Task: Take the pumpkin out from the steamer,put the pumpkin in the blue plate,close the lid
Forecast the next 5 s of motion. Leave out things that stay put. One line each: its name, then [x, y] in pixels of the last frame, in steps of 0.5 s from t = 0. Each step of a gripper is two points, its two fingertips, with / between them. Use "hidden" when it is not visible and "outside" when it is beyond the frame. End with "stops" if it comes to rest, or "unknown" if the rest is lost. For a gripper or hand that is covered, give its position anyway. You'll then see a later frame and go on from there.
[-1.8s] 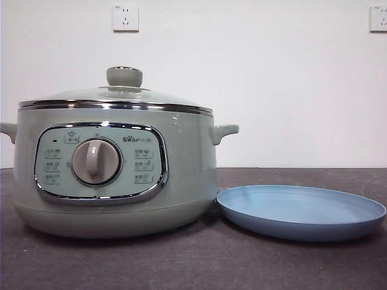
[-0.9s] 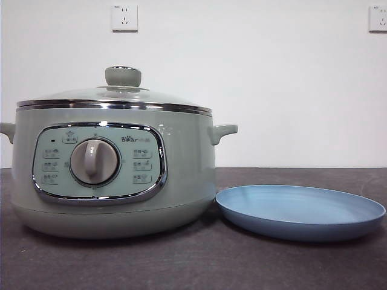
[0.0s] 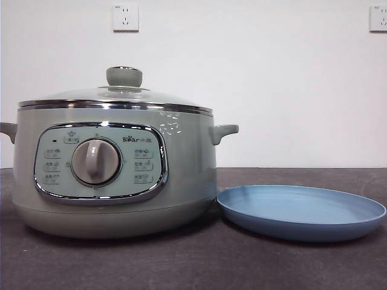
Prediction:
glass lid with knob: [115, 94] [115, 94] [115, 94] [115, 94] [115, 94] [115, 94] [115, 94] [107, 85] [86, 32] hidden hidden
left gripper: outside outside [48, 16]/[76, 0] [85, 27]/[119, 2] [114, 64]/[152, 49] [117, 86]/[157, 77] [117, 86]/[148, 84] [111, 72]/[137, 73] outside outside outside
right gripper: outside outside [344, 0]/[380, 24] [345, 0]/[380, 25] [345, 2]/[381, 27] [345, 2]/[382, 28] [346, 4]/[382, 29] [346, 5]/[383, 30] [328, 5]/[362, 34] [274, 8]/[313, 49] [194, 22]/[242, 54]

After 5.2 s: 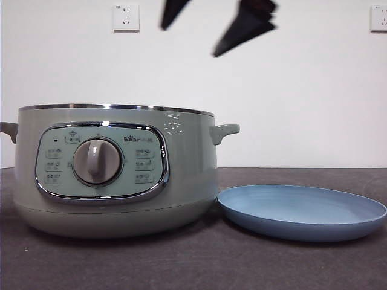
glass lid with knob: hidden hidden hidden hidden hidden hidden hidden hidden [92, 27] [110, 69] [118, 89]
red-orange pumpkin: hidden hidden hidden [183, 67] [285, 70] [299, 145] [297, 190] [302, 192] stops
left gripper: outside outside outside outside outside outside outside outside outside [120, 69]/[148, 69] [120, 78]/[148, 78]
right gripper: [163, 28]/[215, 55] [65, 119]/[118, 120] [90, 159]/[139, 158] [157, 63]/[206, 57] [255, 71]/[309, 61] [268, 148]/[322, 135] [265, 182]/[317, 172] [270, 121]/[329, 118] [285, 22]/[347, 33] [288, 14]/[350, 27] [290, 12]/[352, 25]

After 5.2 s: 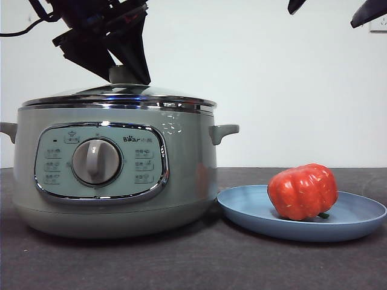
left gripper: [120, 83]/[148, 83] [116, 86]/[144, 86] [106, 63]/[132, 59] [92, 33]/[116, 24] outside outside outside outside outside outside outside
right gripper: [291, 13]/[353, 26] [291, 14]/[353, 27] [296, 16]/[350, 27] [302, 19]/[346, 27] [294, 0]/[336, 10] [315, 0]/[356, 14] [326, 0]/[361, 27] [338, 0]/[365, 36] [345, 0]/[368, 42] stops

